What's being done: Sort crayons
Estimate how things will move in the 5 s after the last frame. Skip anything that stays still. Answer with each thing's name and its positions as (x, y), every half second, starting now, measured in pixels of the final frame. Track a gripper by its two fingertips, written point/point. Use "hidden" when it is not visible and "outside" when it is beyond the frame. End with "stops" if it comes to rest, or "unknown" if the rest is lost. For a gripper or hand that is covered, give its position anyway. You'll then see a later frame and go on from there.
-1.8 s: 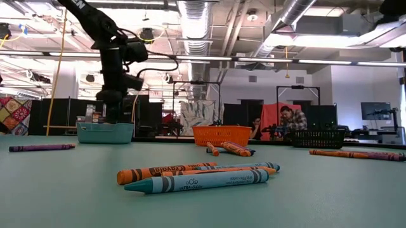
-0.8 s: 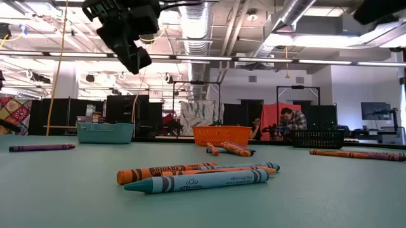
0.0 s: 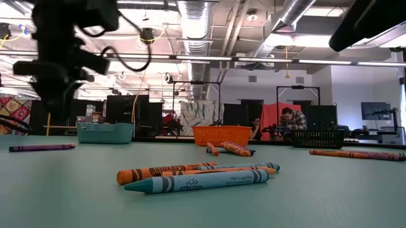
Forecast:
orange crayon: (45, 146) (45, 146) (45, 146) (45, 146) (45, 146) (45, 145) (85, 122) (139, 84) (160, 45) (169, 23) (162, 7)
robot's left gripper: (68, 118)/(62, 121) (53, 132)/(53, 134) (55, 141)/(55, 143) (54, 149)/(54, 151) (54, 149)/(54, 150) (59, 148)/(59, 148) (94, 125)/(94, 125) (156, 79)/(156, 78) (174, 35)/(174, 35) (179, 11)/(179, 11) outside
robot's right gripper: (353, 37)/(329, 47) (332, 45)/(314, 51) (332, 44)/(314, 51) (333, 43)/(314, 50) (332, 43)/(315, 50) (332, 43)/(314, 50) (329, 43)/(313, 50) (288, 57)/(289, 54) (258, 54)/(266, 48) (232, 83)/(237, 73) (229, 122)/(231, 115)

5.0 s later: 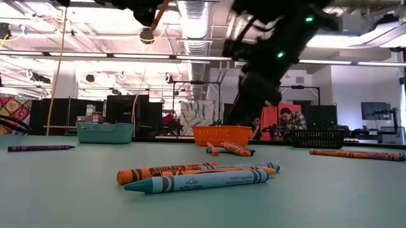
orange crayon: (162, 7) hidden (198, 2) (206, 1) (210, 3) (211, 6) (211, 10) (213, 49) (221, 82) (221, 97) (222, 113)
robot's left gripper: outside outside outside outside outside outside outside (215, 33)/(215, 30) (158, 111)/(157, 116) (88, 134)/(86, 138) (49, 114)/(50, 115)
robot's right gripper: (229, 122)/(231, 115) (217, 28)/(219, 34) outside/(211, 6) outside/(209, 4) outside outside (208, 6)/(208, 6) (210, 53)/(210, 53) (223, 94)/(223, 94) (223, 94)/(223, 95) (220, 115)/(220, 115)

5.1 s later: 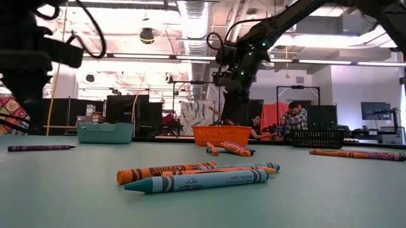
purple crayon: (41, 148) (41, 148) (42, 148) (43, 148) (76, 115) (110, 82) (143, 49) (155, 1) hidden hidden hidden
robot's left gripper: (41, 120)/(42, 121) (27, 141)/(29, 142) (27, 149)/(30, 151) (30, 152)/(31, 153) (41, 150)/(41, 150) (88, 118)/(88, 118) (134, 60)/(134, 60) (157, 1)/(157, 0) outside outside outside
robot's right gripper: (223, 119)/(223, 119) (228, 121)/(229, 121) (228, 120)/(231, 122) (234, 114)/(237, 116) (236, 88)/(238, 91) (266, 44)/(263, 50) (304, 23)/(294, 30) outside outside outside outside

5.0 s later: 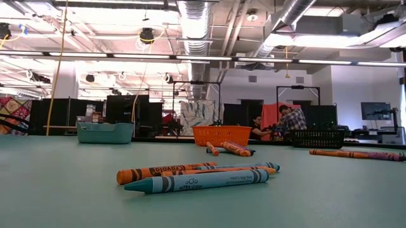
purple crayon: hidden hidden hidden (232, 20) (273, 82) hidden hidden hidden hidden hidden hidden
robot's left gripper: outside outside outside (213, 8)/outside (181, 77)/(178, 70) (174, 90)/(171, 82) (175, 85)/(172, 75) (162, 88)/(157, 67) (153, 47)/(143, 16) (152, 96)/(149, 86) (139, 151)/(141, 156)
robot's right gripper: outside outside outside (226, 22)/(226, 22) (278, 102)/(278, 102) (306, 114)/(306, 114) (318, 125)/(318, 125) (317, 128)/(318, 127) (316, 128)/(317, 127) (316, 128)/(317, 127) (309, 115)/(311, 113)

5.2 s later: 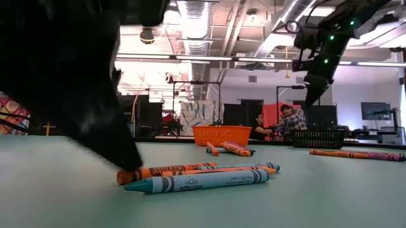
orange crayon: (167, 172) (173, 171) (178, 169) (178, 164) (182, 120) (205, 67) (239, 23) hidden hidden hidden hidden
robot's left gripper: (140, 158)/(142, 165) (138, 182)/(141, 194) (139, 187)/(139, 188) (146, 175)/(146, 175) (161, 128)/(161, 129) (193, 59)/(193, 59) (237, 21)/(237, 21) outside outside outside outside
robot's right gripper: (306, 107)/(308, 105) (300, 94)/(302, 93) (294, 90)/(295, 90) (289, 84)/(289, 85) (292, 78)/(287, 82) (291, 25)/(279, 36) outside outside outside outside outside

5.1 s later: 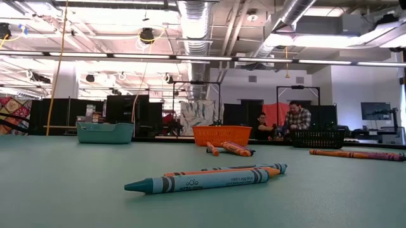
orange crayon: hidden hidden hidden (235, 29) (222, 87) (216, 108) hidden hidden hidden hidden hidden
robot's left gripper: outside outside outside (183, 25)/(189, 18) (158, 48)/(162, 42) (155, 65)/(160, 60) (160, 63)/(166, 56) (160, 64)/(165, 57) (159, 64)/(164, 58) (159, 64)/(163, 60) (161, 64)/(162, 62)
robot's right gripper: outside outside outside (232, 24)/(232, 24) (218, 83)/(218, 83) (216, 116)/(216, 116) (226, 127)/(227, 127) (226, 122)/(229, 122) (243, 106)/(243, 107) (321, 121)/(313, 124) (385, 147)/(369, 147)

